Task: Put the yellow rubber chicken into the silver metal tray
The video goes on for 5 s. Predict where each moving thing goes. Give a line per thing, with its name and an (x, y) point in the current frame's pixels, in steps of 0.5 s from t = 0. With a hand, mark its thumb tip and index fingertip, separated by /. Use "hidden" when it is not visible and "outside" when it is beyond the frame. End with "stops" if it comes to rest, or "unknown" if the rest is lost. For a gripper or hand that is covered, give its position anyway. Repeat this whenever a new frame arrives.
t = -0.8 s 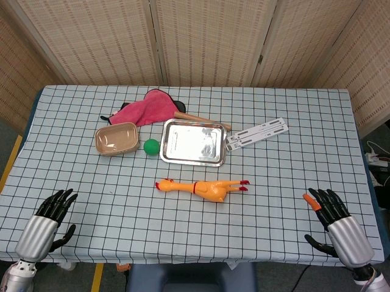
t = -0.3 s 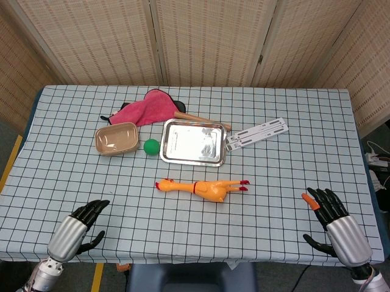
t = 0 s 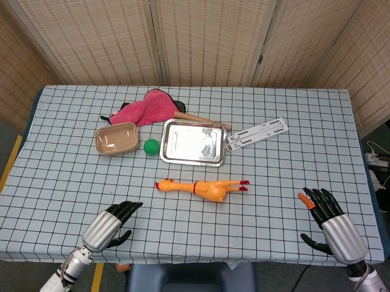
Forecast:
yellow rubber chicken: (204, 189) (204, 189) (204, 189) (204, 190) (205, 191) (204, 192) (196, 188) stops
left robot hand: (130, 231)/(143, 203) (152, 214)/(165, 187) (170, 206)/(183, 180) (178, 201)/(189, 182) (180, 196)/(186, 183) (178, 194)/(182, 186) (169, 194)/(171, 185) (167, 196)/(169, 187) stops
right robot hand: (301, 234)/(299, 194) (304, 232)/(303, 191) (306, 229)/(306, 188) (309, 226)/(308, 186) (310, 227)/(310, 186) (308, 229)/(307, 188) (291, 229)/(287, 188) (253, 220)/(242, 179) (218, 212)/(204, 171) (204, 206)/(192, 174) (205, 200)/(196, 180)

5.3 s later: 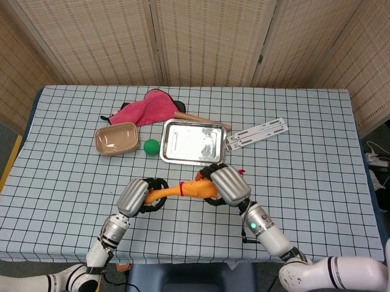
yellow rubber chicken: (194, 189) (195, 190) (194, 189) (195, 192) (194, 190) (192, 188) (189, 180) (186, 161) (184, 145) (188, 145) (191, 150)
green ball: (152, 147) (152, 147) (152, 147) (152, 147) (152, 147) (152, 147) (152, 147) (152, 146) (153, 142) (154, 134) (154, 133)
left robot hand: (165, 197)/(167, 188) (165, 196)/(167, 187) (165, 195)/(166, 186) (165, 195)/(166, 186) (164, 195)/(166, 186) (162, 192)/(164, 183) (160, 186)/(162, 177) (159, 168)/(160, 159) (160, 155)/(161, 145) (165, 153)/(165, 136) (170, 155)/(171, 127)
right robot hand: (205, 199)/(196, 179) (208, 206)/(194, 165) (210, 206)/(195, 163) (205, 207)/(197, 184) (204, 204)/(196, 182) (208, 207)/(193, 167) (225, 204)/(214, 158) (267, 216)/(261, 170) (293, 229)/(292, 185) stops

